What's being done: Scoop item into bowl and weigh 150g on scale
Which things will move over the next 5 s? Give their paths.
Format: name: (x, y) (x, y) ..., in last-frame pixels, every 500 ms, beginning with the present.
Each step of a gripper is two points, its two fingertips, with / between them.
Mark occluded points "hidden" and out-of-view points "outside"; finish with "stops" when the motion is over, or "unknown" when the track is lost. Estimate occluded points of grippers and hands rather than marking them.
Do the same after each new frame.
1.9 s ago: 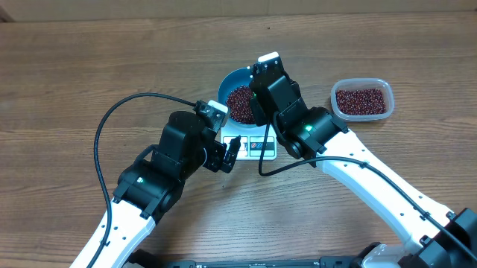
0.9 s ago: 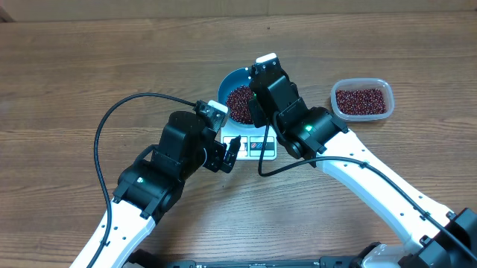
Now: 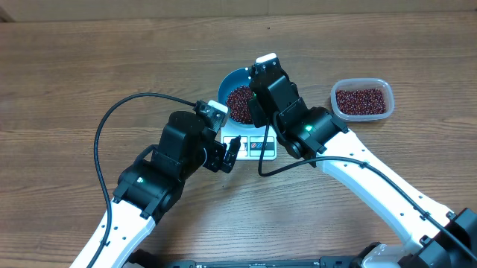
blue plastic scoop: hidden hidden (262, 86) (284, 84) (323, 81) (361, 77) hidden (383, 77) (359, 68) (290, 64) (262, 80)
robot's right gripper: (264, 92)/(264, 92) (264, 92)/(264, 92) (264, 92)/(264, 92) (275, 81)/(275, 81) (322, 69)/(322, 69) (365, 78)/(365, 78) (382, 86)/(382, 86) (378, 83)/(378, 83) (348, 68)/(348, 68) (286, 69)/(286, 69) (257, 81)/(257, 81)

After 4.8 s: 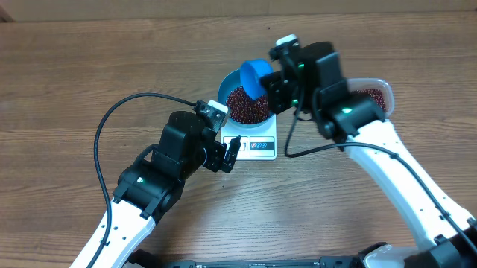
blue plastic scoop: (262, 80) hidden hidden hidden hidden (250, 100) (245, 103) (243, 102) (248, 98) (254, 94) (256, 90)
robot's right gripper: (262, 81)/(262, 81) (262, 78)/(262, 78) (260, 85)/(260, 85) (260, 90)/(260, 90) (254, 99)/(254, 99) (249, 103)/(249, 103) (245, 108)/(245, 108) (241, 107)/(241, 107) (246, 100)/(246, 100) (257, 93)/(257, 93) (257, 89)/(257, 89)

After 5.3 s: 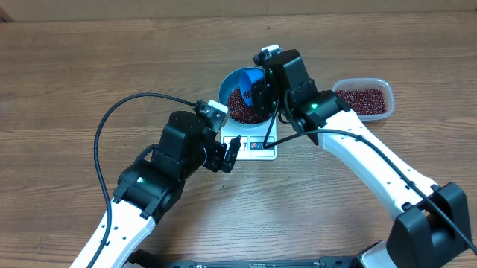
blue plastic scoop: (256, 88) (257, 85) (261, 81) (282, 66) (338, 57) (379, 77) hidden hidden hidden (366, 98) (361, 101)
robot's right gripper: (257, 87)/(257, 87) (259, 84)/(259, 84) (263, 81)/(263, 81) (285, 66)/(285, 66) (341, 58)/(341, 58) (379, 77)/(379, 77) (383, 82)/(383, 82) (384, 80)/(384, 80) (381, 82)/(381, 82) (373, 89)/(373, 89) (369, 92)/(369, 92)

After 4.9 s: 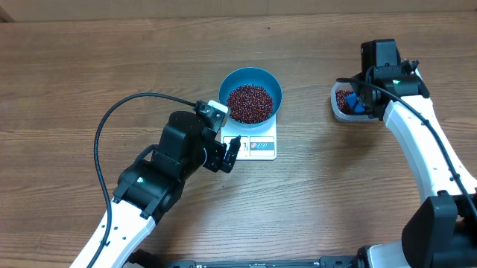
robot's right gripper: (369, 92)/(369, 92) (370, 92)/(370, 92) (366, 97)/(366, 97) (361, 81)/(371, 115) (363, 82)/(379, 114) (377, 81)/(395, 114) (370, 111)/(396, 140) (371, 132)/(401, 160) (363, 118)/(401, 138) (366, 113)/(411, 125) (367, 111)/(412, 121)

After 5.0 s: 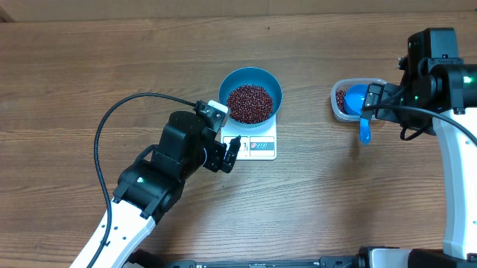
robot's right gripper: (367, 111)/(412, 121) (367, 111)/(412, 121) (367, 111)/(412, 121) (367, 111)/(412, 121) (367, 111)/(412, 121) (367, 111)/(412, 121) (367, 105)/(412, 115) (386, 98)/(422, 109) (375, 130)/(390, 136) (371, 130)/(382, 132) (368, 129)/(381, 130)

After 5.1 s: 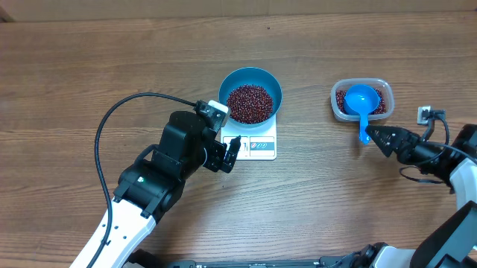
blue plastic scoop: (362, 106) (362, 106) (362, 106) (362, 106) (362, 106) (362, 106) (362, 106) (362, 105) (361, 104) (360, 101) (356, 95)
robot's right gripper: (367, 130)/(378, 131) (366, 129)/(376, 135) (367, 130)/(379, 140) (371, 125)/(381, 138) (362, 122)/(372, 137) (358, 116)/(367, 130) (356, 119)/(364, 132) (354, 122)/(359, 130) (356, 125)/(357, 127) (357, 121)/(357, 121) (353, 118)/(353, 118)

